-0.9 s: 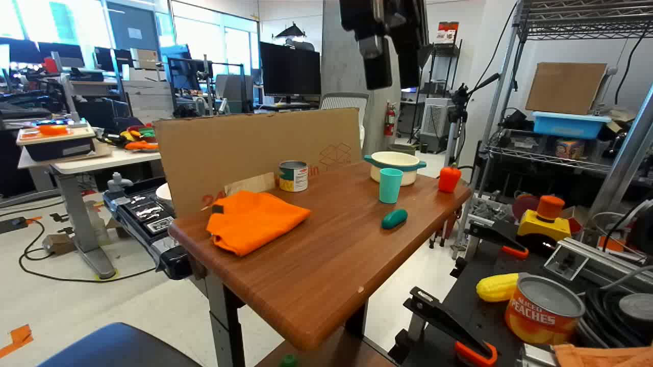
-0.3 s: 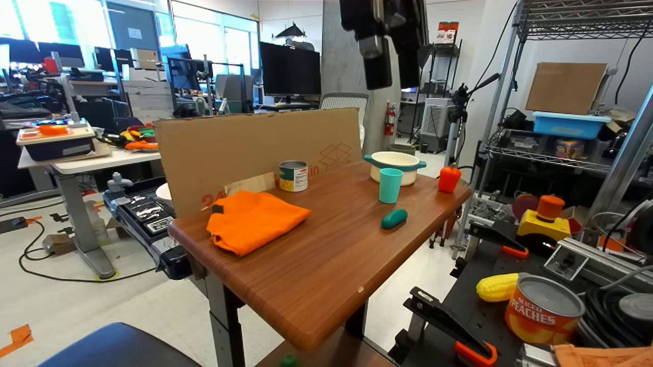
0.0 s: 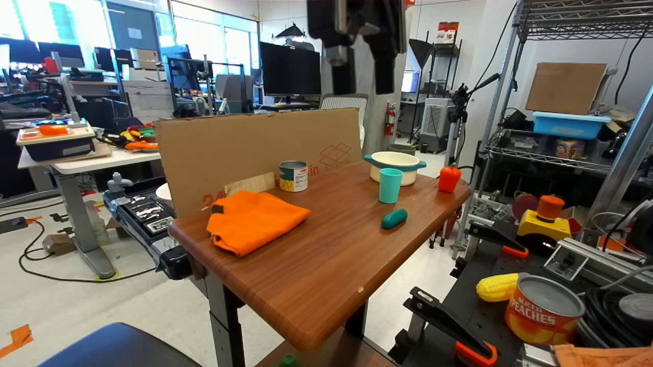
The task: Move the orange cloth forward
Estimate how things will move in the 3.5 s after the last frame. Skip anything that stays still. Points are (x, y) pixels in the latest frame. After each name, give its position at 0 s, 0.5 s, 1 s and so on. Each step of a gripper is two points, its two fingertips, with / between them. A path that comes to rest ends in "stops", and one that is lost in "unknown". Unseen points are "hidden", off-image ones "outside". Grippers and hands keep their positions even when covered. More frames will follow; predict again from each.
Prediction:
orange cloth: (255, 220) (255, 220) (255, 220) (268, 231) (280, 241) (292, 252) (302, 265) (311, 279)
robot gripper: (345, 93)/(385, 93) (258, 117)/(315, 115) (240, 161)/(290, 150) (251, 188)/(298, 174) (262, 215)/(306, 199) (273, 241)/(315, 221) (282, 250)/(321, 218) (291, 258)/(327, 215)

